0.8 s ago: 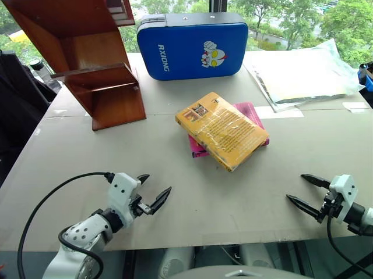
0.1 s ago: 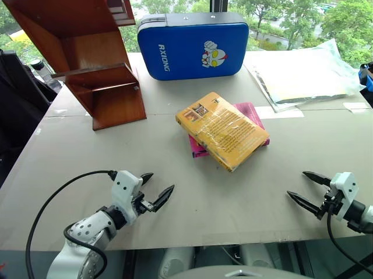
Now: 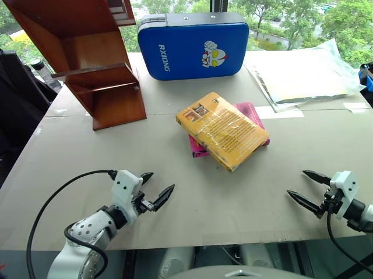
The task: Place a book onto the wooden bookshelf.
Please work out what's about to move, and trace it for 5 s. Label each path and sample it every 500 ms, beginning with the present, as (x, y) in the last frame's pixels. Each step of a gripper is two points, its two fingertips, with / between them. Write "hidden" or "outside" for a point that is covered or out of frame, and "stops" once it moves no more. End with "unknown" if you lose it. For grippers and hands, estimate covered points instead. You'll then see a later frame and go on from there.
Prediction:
yellow book: (221, 130) (221, 129) (217, 129) (209, 132) (201, 137) (197, 139) (202, 139) (206, 138) (202, 127) (163, 80) (125, 33)
left gripper: (154, 173)/(175, 184) (148, 148)/(166, 167) (139, 129)/(155, 152) (136, 129)/(151, 153) (138, 135)/(152, 159) (144, 153)/(158, 169) (168, 173)/(179, 172) (192, 167)/(197, 159) (187, 153)/(192, 147) (143, 99)/(144, 93) (99, 45)/(97, 40)
right gripper: (302, 171)/(287, 190) (294, 124)/(278, 139) (271, 108)/(264, 115) (242, 116)/(241, 119) (226, 121)/(226, 125) (230, 123)/(229, 127) (265, 134)/(260, 149) (298, 153)/(288, 183) (300, 147)/(288, 177) (285, 113)/(275, 139) (270, 80)/(262, 101)

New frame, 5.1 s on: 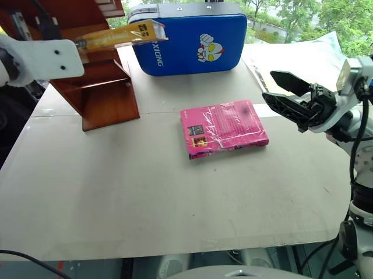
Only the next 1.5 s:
yellow book: (116, 37) (93, 52) (87, 54) (87, 56)
left gripper: (90, 48)/(88, 42) (71, 62)/(68, 56) (65, 63)/(63, 57) (65, 64)/(68, 55)
right gripper: (270, 72)/(262, 94) (270, 64)/(256, 85) stops

